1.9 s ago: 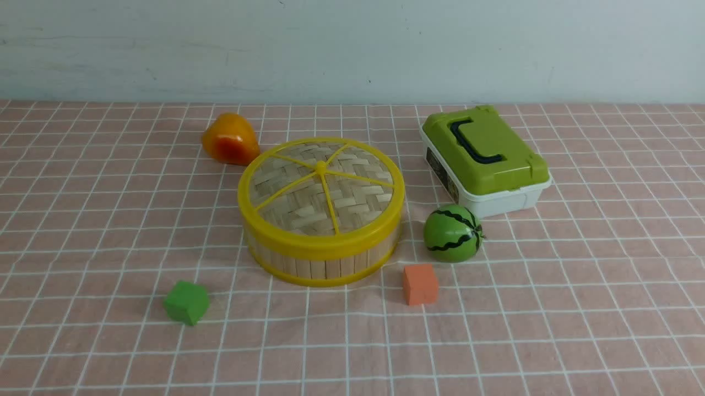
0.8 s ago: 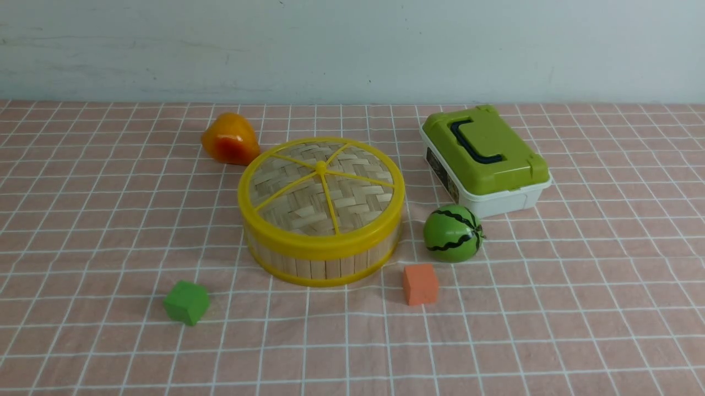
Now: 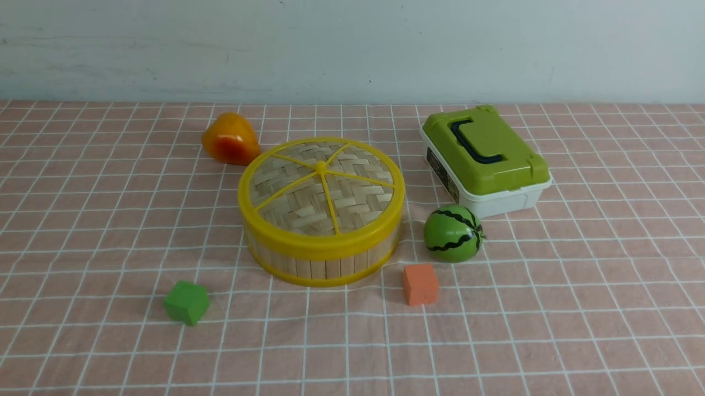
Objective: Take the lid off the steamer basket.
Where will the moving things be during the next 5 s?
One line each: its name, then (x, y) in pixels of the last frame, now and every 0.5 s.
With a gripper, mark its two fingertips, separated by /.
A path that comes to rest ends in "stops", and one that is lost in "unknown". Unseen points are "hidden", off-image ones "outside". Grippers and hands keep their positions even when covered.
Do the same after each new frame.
yellow-rimmed woven steamer lid: (322, 191) (322, 191) (322, 191) (322, 191) (322, 191) (322, 191) (322, 191) (322, 191) (177, 103) (108, 183) (141, 216)
robot's left gripper: outside outside outside (18, 111)/(18, 111) (253, 153)/(253, 153) (303, 153)/(324, 157) (317, 161)/(346, 166) (322, 167)/(330, 169) (239, 13)/(250, 15) (96, 150)/(107, 149) (136, 197)/(160, 193)

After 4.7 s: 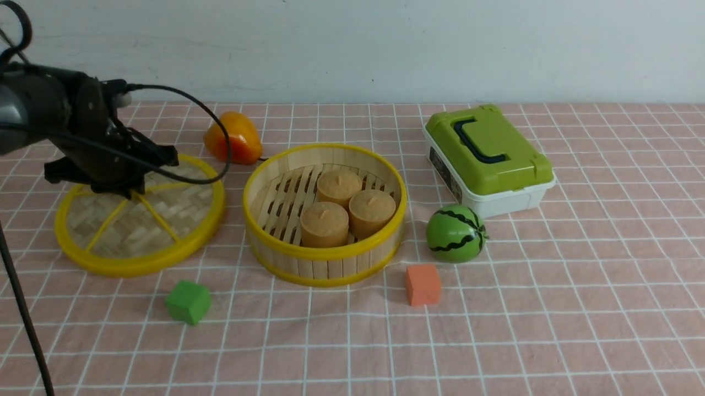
robot's left gripper: (131, 188)/(140, 186) (118, 171)/(152, 165) outside outside outside outside outside stops

